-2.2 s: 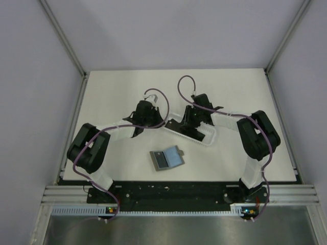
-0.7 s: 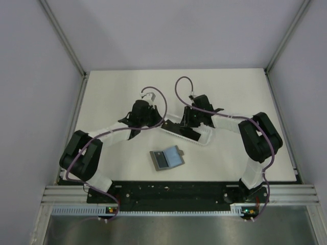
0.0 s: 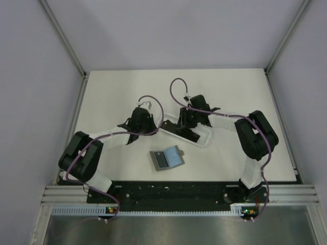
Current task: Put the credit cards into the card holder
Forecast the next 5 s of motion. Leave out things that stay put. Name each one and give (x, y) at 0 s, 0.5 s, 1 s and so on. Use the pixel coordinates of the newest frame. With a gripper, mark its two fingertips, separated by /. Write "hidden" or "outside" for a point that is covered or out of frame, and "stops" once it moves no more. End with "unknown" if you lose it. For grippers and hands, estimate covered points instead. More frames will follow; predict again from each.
black credit card with chip: (170, 126) (168, 126) (168, 126) (168, 125) (169, 122) (169, 119) (170, 116) (171, 113) (170, 113) (169, 115) (169, 117)
black credit card: (180, 131) (177, 133) (177, 133) (175, 132) (174, 131) (172, 130) (171, 129) (169, 127) stops
black credit card: (191, 135) (187, 138) (186, 139) (185, 138) (184, 138) (184, 138) (183, 138) (183, 137) hidden hidden hidden
robot's left gripper: (157, 130)/(157, 130) (158, 132)/(158, 132) (159, 131)/(159, 131) (159, 131)/(159, 131) (159, 132)/(159, 132) (159, 132)/(159, 132) (155, 124)/(157, 124) (152, 118)/(161, 118) (159, 119)/(163, 121) (164, 121)/(164, 121) (167, 124)/(167, 124)
robot's right gripper: (176, 128)/(180, 128) (172, 130)/(175, 130) (170, 130)/(172, 130) (169, 129)/(171, 129) (167, 127)/(169, 128) (168, 127)/(168, 127) (177, 120)/(177, 120) (177, 120)/(177, 120) (174, 124)/(174, 124) (173, 126)/(173, 126) (173, 127)/(174, 127)

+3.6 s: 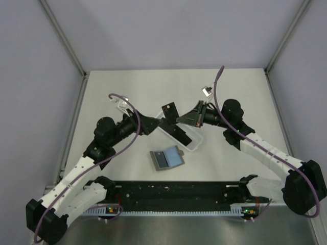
grey and blue card holder: (167, 158) (167, 159) (166, 159) (165, 160) (165, 160) (164, 161) (164, 161) (163, 162) stops
black credit card with chip: (171, 112) (170, 114) (169, 116) (169, 118) (168, 120) (167, 122) (167, 124) (166, 126) (165, 128) (165, 130) (164, 132)
robot's left gripper: (154, 118)/(162, 120) (161, 120)/(163, 121) (164, 121)/(164, 121) (168, 126)/(168, 126) (170, 127)/(170, 127) (170, 127)/(170, 127) (161, 127)/(167, 129) (170, 149)/(170, 149) (169, 154)/(169, 154) (167, 159)/(167, 159) (167, 159)/(167, 159)
robot's right gripper: (176, 120)/(176, 120) (173, 125)/(173, 125) (173, 126)/(173, 126) (175, 126)/(176, 125) (176, 126)/(177, 126) (176, 126)/(176, 126) (184, 128)/(184, 128) (186, 144)/(186, 144) (184, 153)/(184, 153) stops

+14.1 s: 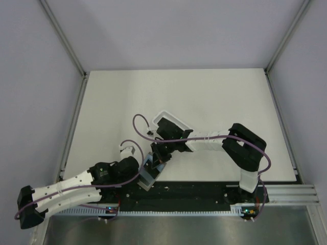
grey and blue card holder: (151, 171) (152, 171) (152, 171) (157, 167) (164, 163) (166, 162) stops
black credit card with chip: (152, 168) (153, 167) (153, 168) (158, 164) (166, 161) (169, 161) (170, 161) stops
robot's left gripper: (140, 178)/(140, 178) (139, 179)/(139, 179) (138, 180)/(138, 180) (137, 181)/(137, 181) (144, 172)/(144, 172) (159, 161)/(159, 161) (161, 162)/(161, 162) (158, 165)/(158, 165) stops
robot's right gripper: (152, 168)/(152, 168) (155, 166)/(155, 166) (155, 167)/(155, 167) (160, 162)/(160, 162) (169, 159)/(169, 159) (172, 159)/(172, 159) (171, 159)/(171, 159) (172, 159)/(172, 159) (176, 157)/(176, 157) (170, 157)/(170, 157) (171, 160)/(171, 160)

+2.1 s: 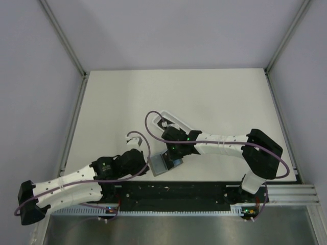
robot's left gripper: (148, 168)/(148, 168) (160, 161)/(160, 161) (159, 165)/(159, 165) stops

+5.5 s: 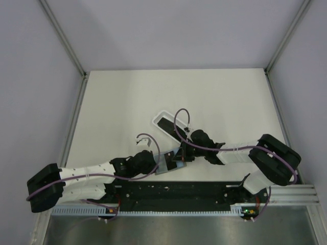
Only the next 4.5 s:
black credit card with chip: (171, 160) (169, 160) (166, 159) (165, 161) (163, 161) (164, 161) (165, 162) (167, 162) stops
robot's left gripper: (157, 166)/(157, 166) (157, 166)/(157, 166) (157, 166)/(157, 166) (157, 166)/(157, 166) (149, 168)/(151, 168) (152, 169)/(152, 169) (151, 169)/(151, 169) (152, 169)/(152, 169) (156, 168)/(156, 168) (158, 167)/(158, 167)
robot's right gripper: (173, 159)/(173, 159) (171, 159)/(171, 159) (168, 158)/(168, 158) (166, 160)/(166, 160) (165, 161)/(165, 161) (165, 161)/(165, 161) (166, 160)/(171, 160) (175, 157)/(176, 157) (175, 158)/(175, 158) (173, 160)/(173, 160)

